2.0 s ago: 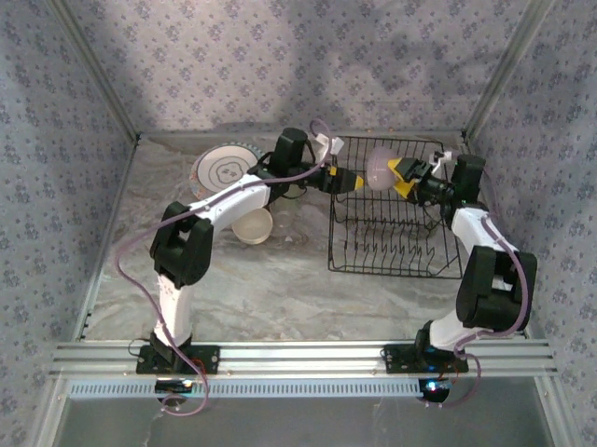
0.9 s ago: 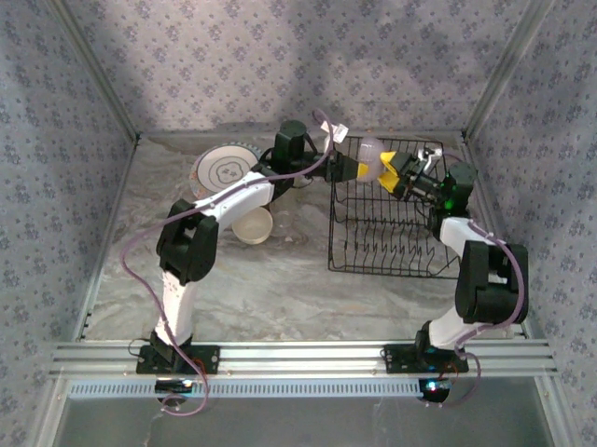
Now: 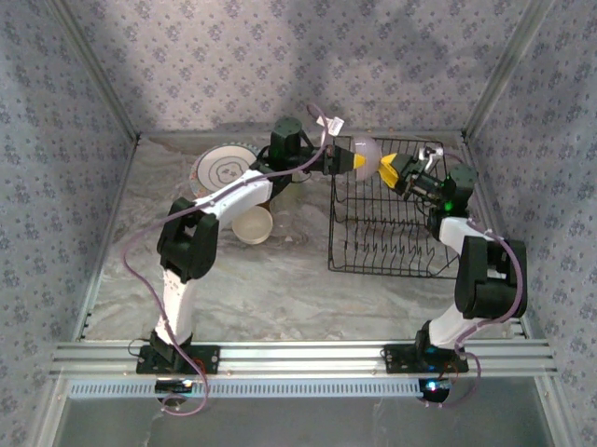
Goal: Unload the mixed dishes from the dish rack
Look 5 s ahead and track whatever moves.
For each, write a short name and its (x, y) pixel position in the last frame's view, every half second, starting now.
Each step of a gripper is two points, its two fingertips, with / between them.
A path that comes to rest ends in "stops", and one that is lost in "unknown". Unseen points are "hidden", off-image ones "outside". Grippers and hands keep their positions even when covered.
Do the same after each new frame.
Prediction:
purple bowl: (367, 157) (368, 163) (353, 158) (311, 166) (253, 180) hidden (243, 220) hidden hidden hidden hidden
robot's left gripper: (364, 162)/(364, 162) (364, 164)/(364, 164) (358, 164)/(358, 164) (323, 146)/(323, 146) (261, 182)/(261, 182) (252, 216)/(252, 216) (260, 225)/(260, 225) (260, 234)/(260, 234) (253, 234)/(253, 234) stops
robot's right gripper: (381, 159)/(379, 167) (386, 153)/(381, 171) (379, 156)/(392, 170) (370, 182)/(396, 187) (360, 198)/(389, 197) (357, 207)/(387, 205) (360, 218)/(390, 216) (360, 221)/(389, 218) (354, 226)/(381, 222) (339, 246)/(362, 236) (338, 247)/(360, 237)

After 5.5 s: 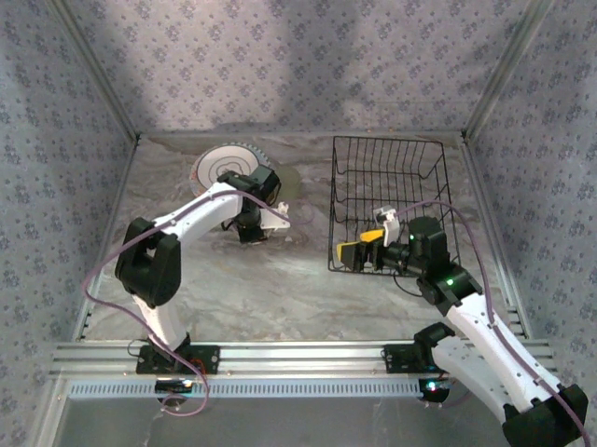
black wire dish rack: (392, 207) (392, 207) (392, 207) (392, 207) (392, 207) (392, 207) (392, 207) (392, 207) (384, 199) (371, 188) (359, 177)
robot's left gripper: (254, 237)/(254, 237) (253, 235)/(253, 235) (253, 232)/(254, 236) (251, 217)/(259, 244) (252, 207)/(262, 237) (237, 184)/(260, 213) (224, 203)/(255, 228) (223, 208)/(254, 231) stops
robot's right gripper: (338, 247)/(360, 237) (338, 248)/(360, 239) (338, 248)/(360, 239) (339, 246)/(362, 238) (344, 247)/(369, 242) (363, 232)/(396, 234) (380, 235)/(411, 239) (374, 228)/(402, 232) (366, 216)/(390, 219) (352, 202)/(375, 203) (339, 196)/(361, 196)

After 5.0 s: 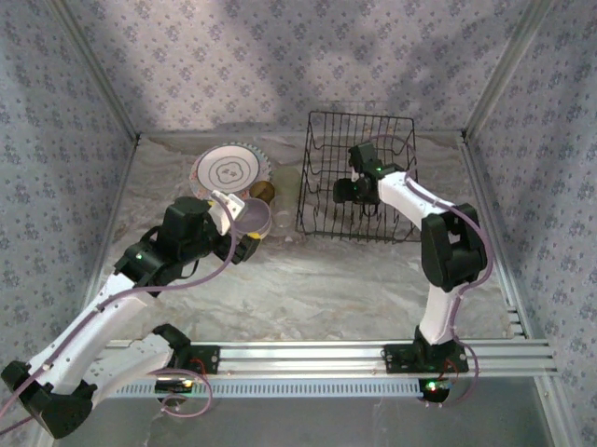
black wire dish rack: (359, 177) (353, 175) (353, 175) (353, 175) (353, 175) (353, 175) (352, 174) (349, 166) (347, 162) stops
translucent green cup: (286, 185) (282, 183) (282, 183) (282, 183) (282, 183) (282, 183) (281, 182) (280, 179) (278, 177) stops
robot's left gripper: (226, 211)/(256, 234) (225, 213)/(255, 236) (225, 213)/(255, 236) (207, 202)/(242, 216) (166, 223)/(202, 220) (154, 228)/(187, 220) (154, 224)/(186, 215) (160, 221)/(191, 214) (160, 221)/(192, 214) stops
robot's right gripper: (339, 196)/(361, 196) (332, 194)/(354, 194) (331, 181)/(362, 181) (383, 171)/(420, 176) (420, 220)/(453, 233) (417, 226)/(449, 236) (417, 219)/(448, 229) (417, 206)/(448, 215) (413, 195)/(445, 202) stops

